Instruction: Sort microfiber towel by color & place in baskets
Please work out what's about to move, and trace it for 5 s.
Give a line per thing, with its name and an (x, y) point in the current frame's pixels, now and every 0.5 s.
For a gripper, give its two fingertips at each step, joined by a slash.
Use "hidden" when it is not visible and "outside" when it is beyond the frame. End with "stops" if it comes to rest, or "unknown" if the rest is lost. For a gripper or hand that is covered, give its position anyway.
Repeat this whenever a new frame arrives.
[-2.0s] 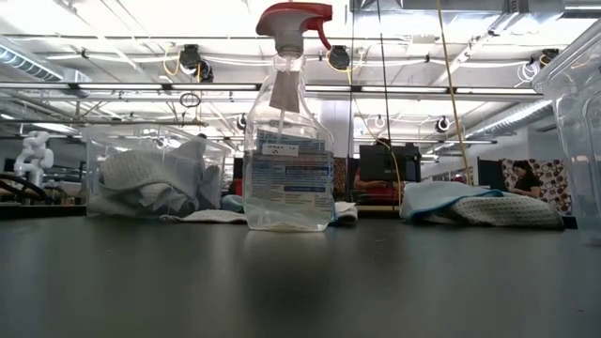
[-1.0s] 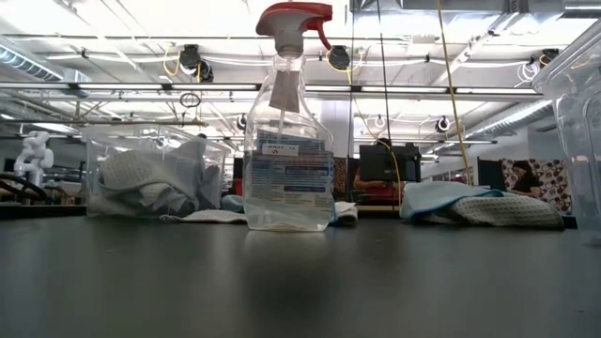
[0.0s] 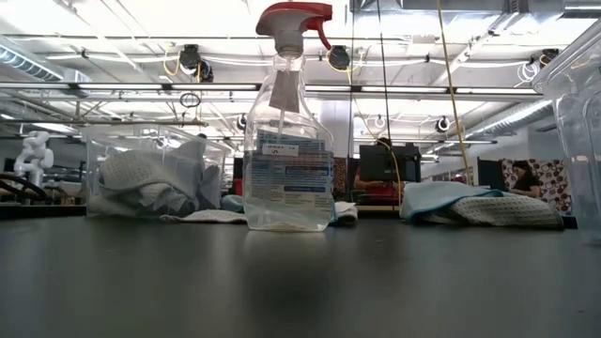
robot's left gripper: outside outside outside outside outside outside outside (266, 26)/(271, 26) (265, 86)/(273, 83) (271, 127)/(280, 124) (274, 167)/(283, 164)

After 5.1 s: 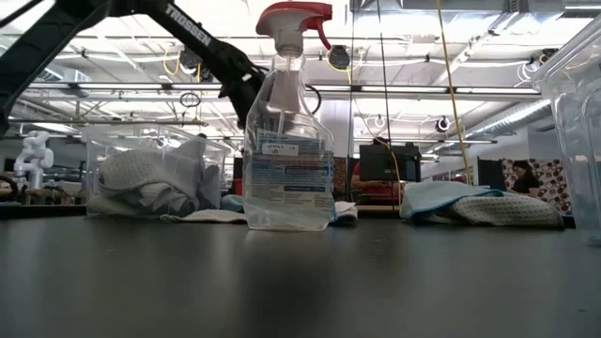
blue microfiber towel: (280, 207) (280, 207) (280, 207) (280, 203) (280, 196) (289, 170) (309, 131) (331, 102) (356, 89) (380, 75) (383, 65)
robot's left gripper: (276, 173)/(285, 169) (278, 180)/(286, 176) (275, 174)/(278, 170) (283, 187)/(286, 187) (281, 170)/(281, 170) (295, 105)/(295, 105) (309, 21)/(309, 21) outside outside outside outside
robot's right gripper: outside outside outside outside outside outside outside outside (388, 16)/(410, 12) outside outside

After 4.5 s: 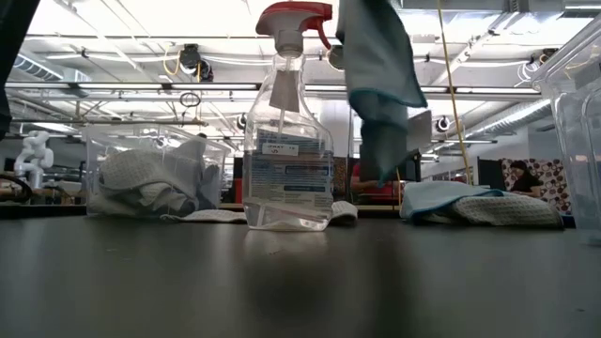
blue microfiber towel: (380, 75) (383, 65) (386, 55) (391, 43) (425, 24) (465, 11) hidden hidden hidden hidden hidden

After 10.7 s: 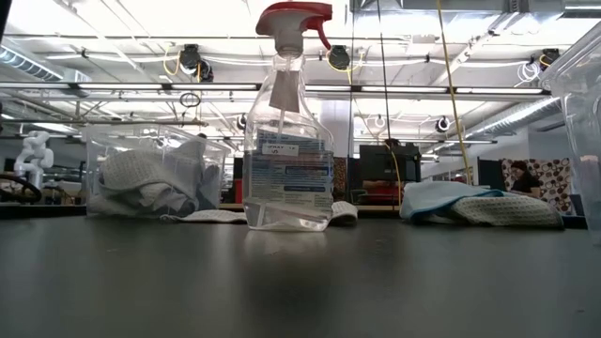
grey waffle-weave towel: (272, 214) (272, 214) (272, 214) (272, 214) (272, 214) (274, 214) (276, 214) (280, 213) (284, 200) (273, 171) (252, 124)
robot's left gripper: outside outside (288, 57)/(289, 45) (287, 117)/(300, 108) (276, 156)/(285, 154) (284, 199)/(289, 200) (291, 220)/(296, 223) (292, 224)/(292, 224) (289, 186)/(289, 186) (281, 116)/(281, 116) (263, 58)/(263, 58)

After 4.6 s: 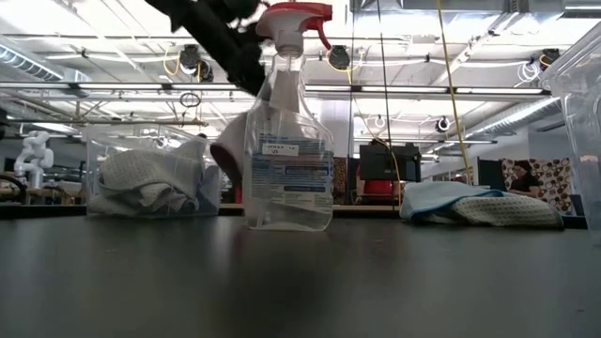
grey waffle-weave towel: (269, 164) (248, 115) (196, 84) (145, 54) (152, 94) (160, 133) (160, 149) (161, 156) stops
robot's left gripper: (278, 104)/(278, 104) (257, 45)/(257, 45) outside outside (177, 33)/(178, 34) (179, 91)/(180, 91) (172, 143)/(172, 143) (172, 169)/(172, 170) (173, 146)/(176, 147) (167, 90)/(173, 89) (176, 21)/(176, 12)

